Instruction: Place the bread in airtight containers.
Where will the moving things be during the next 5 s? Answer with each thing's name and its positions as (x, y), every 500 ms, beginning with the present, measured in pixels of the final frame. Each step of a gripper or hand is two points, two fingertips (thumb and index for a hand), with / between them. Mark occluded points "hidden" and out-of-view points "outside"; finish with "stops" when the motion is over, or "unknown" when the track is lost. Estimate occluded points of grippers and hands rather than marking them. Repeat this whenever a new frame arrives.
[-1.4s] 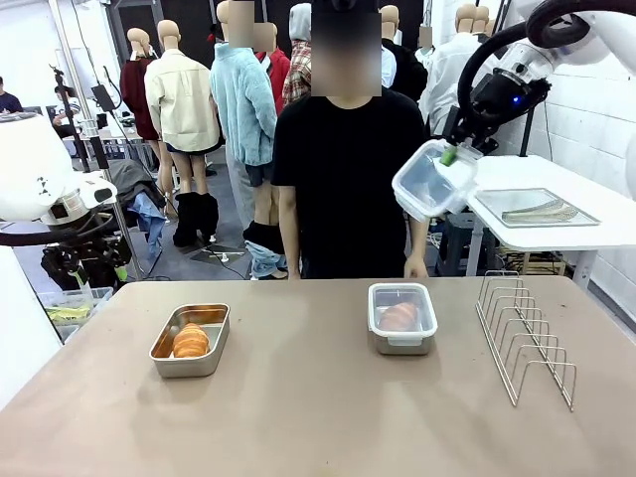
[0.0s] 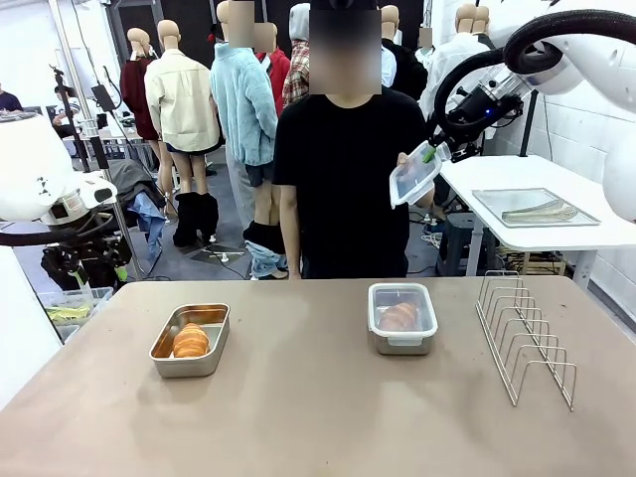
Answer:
clear plastic lid with white rim: (417, 175) (409, 178) (401, 182) (393, 189) (393, 197) (382, 199) (379, 204) (377, 211) (362, 224) (300, 259) (238, 294)
hand on the left: (301, 290)/(295, 302) (301, 290)/(295, 302) (301, 290)/(295, 302) (300, 290)/(294, 302) (294, 291)/(288, 303) (283, 292)/(277, 304) (283, 292)/(277, 304) (298, 278)/(293, 288) (302, 267)/(297, 276) (253, 284)/(243, 294) (203, 302)/(189, 312)
hand on the right: (401, 155)/(409, 174) (401, 161)/(403, 180) (400, 167)/(397, 186) (397, 184)/(385, 195) (396, 186)/(386, 203) (384, 187)/(375, 206) (383, 192)/(375, 212) (383, 200)/(376, 218) (372, 215)/(366, 229) (317, 249)/(319, 264) (263, 284)/(272, 299)
robot's right gripper: (427, 164)/(423, 161) (426, 164)/(423, 161) (438, 164)/(425, 155) (497, 159)/(469, 146) (552, 185)/(528, 188) (570, 214)/(547, 223) stops

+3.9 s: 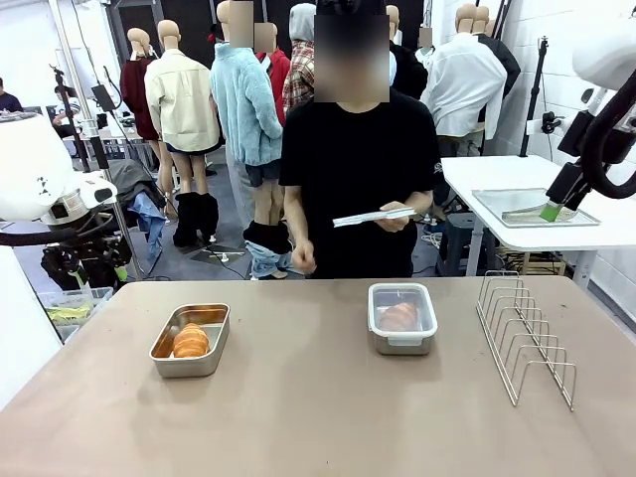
clear plastic lid with white rim: (375, 217) (312, 252) (250, 287) (188, 322) (188, 325) (188, 329) stops
hand on the left: (312, 263)/(308, 272) (263, 281)/(254, 290) (213, 298)/(199, 309) (164, 316)/(145, 327) (167, 324)/(149, 337) (170, 332)/(152, 347) (173, 340)/(156, 357) (179, 343)/(161, 360) (185, 345)/(165, 364) (221, 325)/(204, 340) (283, 282)/(275, 290)
hand on the right: (383, 208)/(376, 222) (328, 242)/(329, 257) (274, 277)/(282, 292) (220, 312)/(235, 327) (209, 319)/(225, 338) (199, 325)/(215, 349) (189, 332)/(206, 360) (193, 321)/(203, 343) (197, 310)/(200, 327) (267, 296)/(268, 308) (401, 283)/(407, 292)

